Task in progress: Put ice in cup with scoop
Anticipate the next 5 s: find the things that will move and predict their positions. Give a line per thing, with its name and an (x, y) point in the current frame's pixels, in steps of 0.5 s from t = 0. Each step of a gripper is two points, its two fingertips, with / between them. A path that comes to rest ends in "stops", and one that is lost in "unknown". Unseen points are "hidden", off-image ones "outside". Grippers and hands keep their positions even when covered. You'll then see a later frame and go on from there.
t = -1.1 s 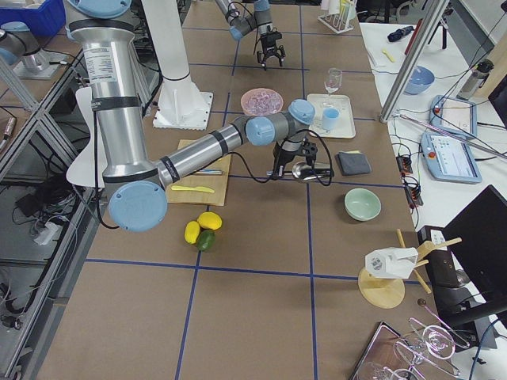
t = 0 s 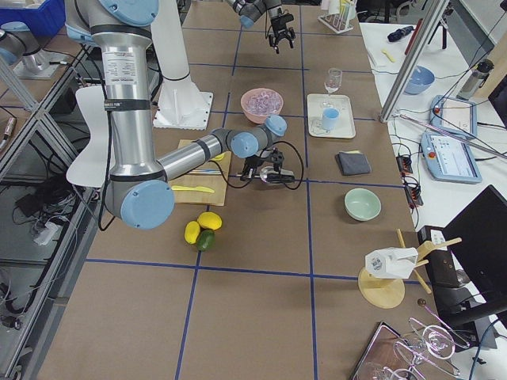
robot's left gripper: (291, 49)/(279, 54) (292, 48)/(280, 53) (295, 44)/(282, 50) (302, 27)/(293, 34) (303, 1)/(297, 8) outside/(288, 0) outside/(284, 1) outside/(288, 1) stops
robot's right gripper: (243, 176)/(242, 180) (242, 175)/(241, 182) (247, 165)/(245, 181) (266, 166)/(262, 184) (274, 183)/(271, 203) (274, 203)/(274, 224) (278, 211)/(278, 234) (281, 208)/(280, 232) (285, 208)/(284, 232) (288, 204)/(288, 228) (287, 204)/(287, 227)

